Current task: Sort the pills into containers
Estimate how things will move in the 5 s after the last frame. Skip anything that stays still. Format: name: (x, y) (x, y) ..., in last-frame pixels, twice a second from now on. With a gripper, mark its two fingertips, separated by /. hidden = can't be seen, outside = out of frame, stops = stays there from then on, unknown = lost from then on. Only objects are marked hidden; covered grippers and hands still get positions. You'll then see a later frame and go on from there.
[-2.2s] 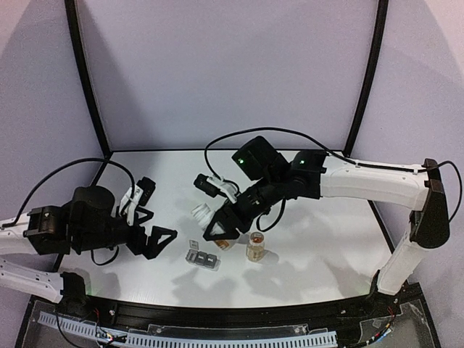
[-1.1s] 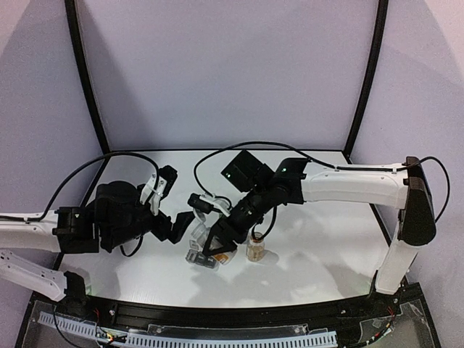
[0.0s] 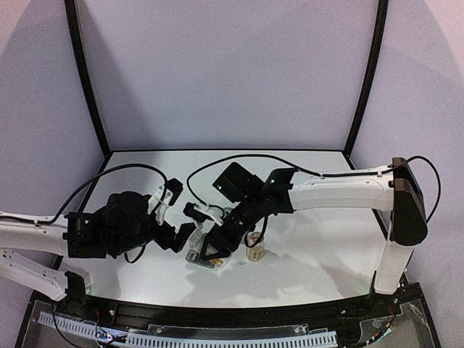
white pill bottle with orange label: (210, 248) (205, 251) (207, 256) (209, 255) (210, 255) (211, 254) (210, 251) (205, 248) (200, 247) (201, 242) (204, 241)
grey pill organizer: (202, 258) (202, 258) (202, 258) (202, 258) (202, 258) (201, 258) (200, 257) (197, 254) (196, 252) stops
left gripper: (195, 224)/(165, 212) (183, 236)/(152, 226) (182, 235)/(149, 228) (163, 229)/(129, 225) (142, 222)/(107, 222) (128, 218)/(93, 220) (127, 219)/(92, 221) stops
right gripper: (201, 258)/(215, 239) (197, 262)/(210, 243) (200, 268)/(212, 247) (202, 267)/(212, 247) (204, 266)/(213, 246) (206, 264)/(214, 245) (205, 261)/(213, 242) (200, 259)/(208, 240) (197, 257)/(203, 238) (201, 253)/(204, 234) (204, 254)/(205, 233)

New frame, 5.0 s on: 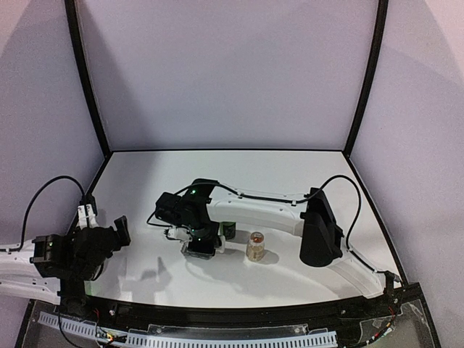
right gripper: (204, 254)/(205, 233) (206, 254)/(206, 233) (207, 254)/(207, 233) (208, 254)/(207, 232) (208, 253)/(206, 232) (209, 253)/(205, 232) (207, 253)/(202, 232) (205, 252)/(199, 232) stops

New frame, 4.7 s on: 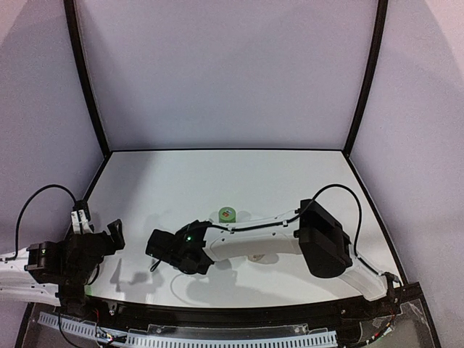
white pill bottle with orange label: hidden hidden hidden hidden (215, 210) (217, 203) (219, 201) (220, 192) (222, 179) (224, 167) (230, 157)
left gripper: (120, 219)/(85, 224) (119, 219)/(85, 224) (119, 220)/(84, 225) (118, 218)/(87, 223) (126, 197)/(110, 199) (174, 174)/(170, 173) (206, 175)/(204, 172) (214, 167)/(212, 164) (216, 155)/(214, 151) (218, 145)/(216, 140) (225, 134)/(223, 129)
right gripper: (207, 249)/(196, 232) (207, 247)/(196, 230) (208, 245)/(196, 228) (203, 243)/(204, 223) (200, 228)/(217, 210) (201, 213)/(227, 197) (201, 211)/(229, 196) (202, 201)/(232, 187) (202, 188)/(234, 174) (204, 178)/(236, 162) (209, 167)/(242, 153)

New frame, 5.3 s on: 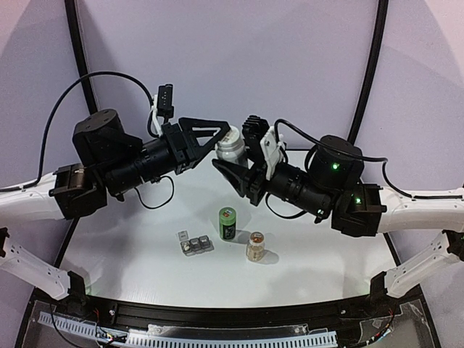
white pill bottle with orange label: (233, 152) (256, 183) (285, 197) (314, 201) (303, 217) (297, 227) (295, 228) (293, 229) (293, 230) (293, 230) hidden
left gripper: (230, 128)/(227, 123) (241, 165)/(239, 162) (178, 171)/(175, 168) (155, 177)/(151, 175) (147, 180)/(143, 177) (146, 180)/(141, 177) (147, 180)/(142, 177) (149, 182)/(144, 179) (144, 191)/(140, 187) (136, 202)/(132, 199) (157, 213)/(153, 210)
right gripper: (212, 162)/(246, 148) (237, 191)/(269, 181) (270, 199)/(298, 196) (301, 197)/(326, 201) (292, 214)/(315, 218) (285, 224)/(309, 228) (284, 224)/(307, 229) (281, 221)/(309, 227) (274, 212)/(305, 213) (266, 199)/(298, 195) (238, 226)/(259, 225)

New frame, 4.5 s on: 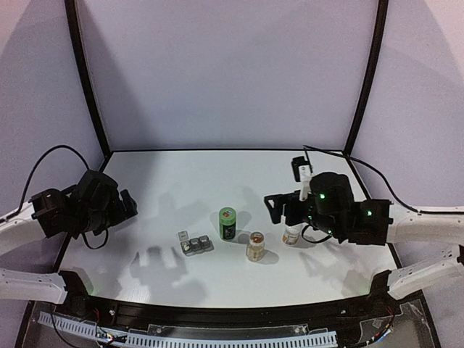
left gripper: (136, 203)/(132, 199) (159, 214)/(155, 211) (182, 225)/(178, 222) (186, 234)/(183, 233) (184, 231)/(181, 229) (177, 230)/(174, 228) (179, 240)/(176, 238) (183, 243)/(180, 242) (179, 245)/(176, 244) (183, 246)/(180, 245) (190, 247)/(188, 246)
right gripper: (265, 199)/(298, 194) (236, 228)/(256, 227) (207, 258)/(214, 260) (202, 260)/(206, 262) (204, 251)/(207, 254) (200, 247)/(203, 250) stops

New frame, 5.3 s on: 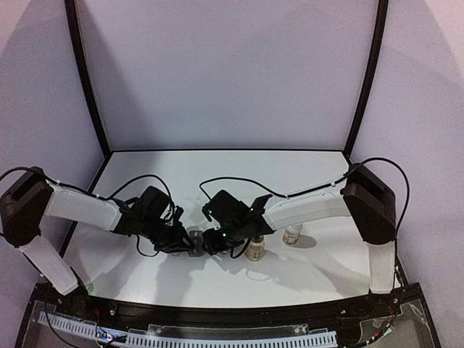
grey pill organizer: (196, 244) (196, 244) (196, 244) (196, 244) (196, 244) (195, 245) (194, 246) (194, 246) hidden (195, 246) (196, 234)
left gripper: (194, 248)/(191, 246) (195, 248)/(192, 246) (195, 248)/(192, 246) (195, 248)/(192, 246) (194, 249)/(191, 248) (194, 224)/(191, 222) (193, 235)/(189, 230) (202, 267)/(184, 257) (201, 267)/(185, 258) (199, 263)/(185, 256) (199, 246)/(185, 239)
right gripper: (203, 245)/(206, 248) (198, 240)/(201, 243) (197, 242)/(200, 245) (198, 242)/(201, 245) (199, 242)/(202, 245) (192, 230)/(195, 233) (206, 207)/(208, 209) (227, 213)/(230, 215) (231, 211)/(234, 213) (235, 209)/(237, 211) (237, 205)/(239, 208)

